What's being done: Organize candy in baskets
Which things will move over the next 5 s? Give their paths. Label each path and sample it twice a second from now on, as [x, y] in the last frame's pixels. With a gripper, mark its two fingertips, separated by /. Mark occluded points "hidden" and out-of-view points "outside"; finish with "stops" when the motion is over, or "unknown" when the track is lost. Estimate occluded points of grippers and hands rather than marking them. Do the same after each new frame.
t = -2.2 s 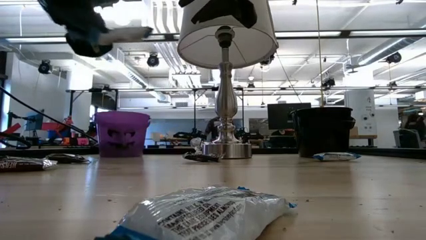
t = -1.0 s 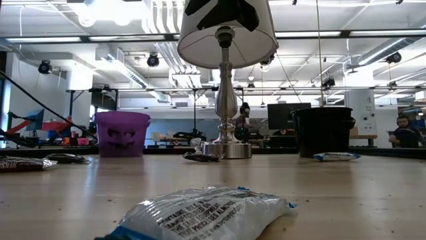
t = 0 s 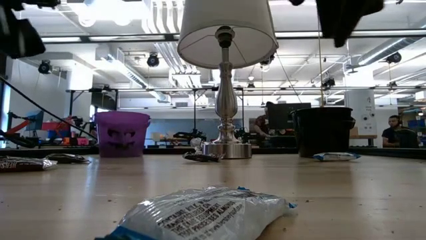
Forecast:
robot's left gripper: [13, 56]/outside [75, 57]/[74, 48] [78, 30]/[78, 21] [72, 26]/[71, 18] [70, 26]/[68, 17] [70, 26]/[67, 18] [70, 26]/[68, 18] [75, 17]/[73, 7] [76, 13]/[75, 2] stops
robot's right gripper: [330, 37]/[339, 46] [405, 47]/outside outside outside outside outside outside outside outside outside outside

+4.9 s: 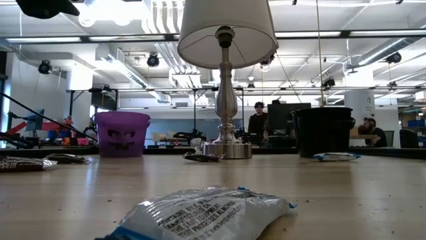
brown wrapped chocolate bar: hidden hidden hidden hidden hidden hidden hidden hidden hidden [111, 11] [106, 44]
robot's left gripper: [79, 12]/[78, 1] [79, 13]/[78, 2] [79, 13]/[78, 2] [80, 13]/[78, 2] outside outside outside outside outside outside [111, 34]/[111, 34]
robot's right gripper: outside outside outside [351, 73]/[350, 74] outside outside outside outside outside outside outside

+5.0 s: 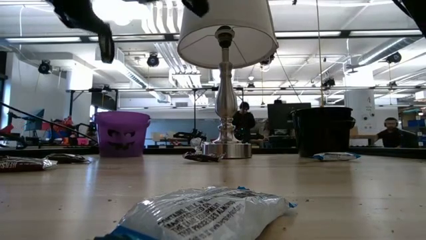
brown wrapped chocolate bar: [106, 44] [110, 75] hidden hidden hidden hidden hidden hidden hidden hidden hidden
brown wrapped chocolate bar: [202, 157] [202, 157] [202, 157] [202, 157] [202, 157] [202, 157] [202, 157] [202, 157] [201, 158] [196, 149] [169, 107]
robot's left gripper: [111, 34]/[111, 34] [114, 65]/[114, 65] [117, 79]/[118, 79] [121, 76]/[121, 75] [121, 73]/[122, 72] [120, 73]/[121, 71] [120, 73]/[121, 71] [119, 73]/[121, 71] [119, 73]/[121, 71] [119, 73]/[121, 71] [124, 58]/[123, 55]
robot's right gripper: outside [149, 3]/[161, 19] [149, 4]/[162, 20] [180, 55]/[191, 64] [187, 105]/[196, 108] [193, 131]/[199, 128] [194, 140]/[199, 136] [204, 153]/[209, 149] [208, 162]/[213, 160] [213, 166]/[213, 165] [192, 132]/[192, 132]

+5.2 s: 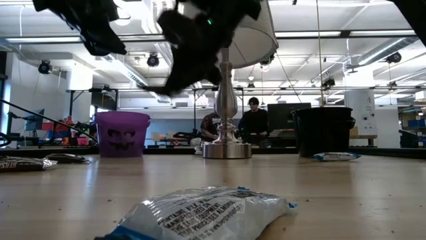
brown wrapped chocolate bar: [158, 90] [142, 47] [133, 24] [127, 14] [126, 3] [128, 1] [128, 3] [129, 5] [129, 6] [128, 4] [124, 22]
robot's left gripper: [125, 52]/[124, 49] [122, 35]/[119, 25] [121, 24]/[115, 11] [121, 24]/[115, 10] [108, 6]/outside [115, 3]/outside [125, 5]/outside [125, 5]/outside [124, 4]/outside outside [122, 4]/[122, 4]
robot's right gripper: [169, 97]/[169, 97] [150, 38]/[150, 38] [144, 34]/[144, 34] [137, 27]/[137, 27] outside outside [126, 2]/[126, 2] [122, 6]/[122, 6] [122, 6]/[122, 6] outside/[122, 0] outside

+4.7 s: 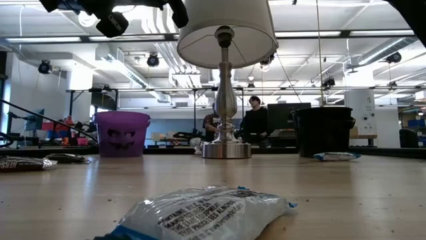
brown wrapped chocolate bar: [126, 2] [122, 35] [117, 68] [114, 97] hidden hidden hidden hidden hidden hidden hidden
robot's left gripper: outside [126, 13]/[126, 13] [124, 58]/[124, 58] [114, 91]/[114, 91] [115, 93]/[115, 93] [87, 83]/[84, 79] [61, 82]/[55, 75] [61, 102]/[53, 97] [63, 115]/[54, 111] [65, 119]/[55, 114] [79, 110]/[69, 104]
robot's right gripper: outside outside/[125, 3] [138, 20]/[151, 34] [156, 37]/[170, 49] [157, 39]/[170, 50] [159, 42]/[171, 53] stops

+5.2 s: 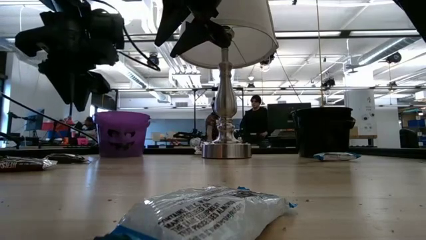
brown wrapped chocolate bar: [67, 159] [67, 159] [67, 159] [67, 159] [67, 159] [67, 159] [67, 159] [68, 154] [68, 147] [83, 114] [99, 101]
robot's left gripper: [80, 109]/[70, 104] [101, 102]/[98, 102] [91, 121]/[85, 122] [81, 129]/[72, 128] [71, 143]/[58, 140] [65, 151]/[51, 148] [69, 157]/[56, 154] [69, 164]/[60, 163] [67, 151]/[66, 151] [84, 113]/[84, 113] [102, 102]/[102, 102]

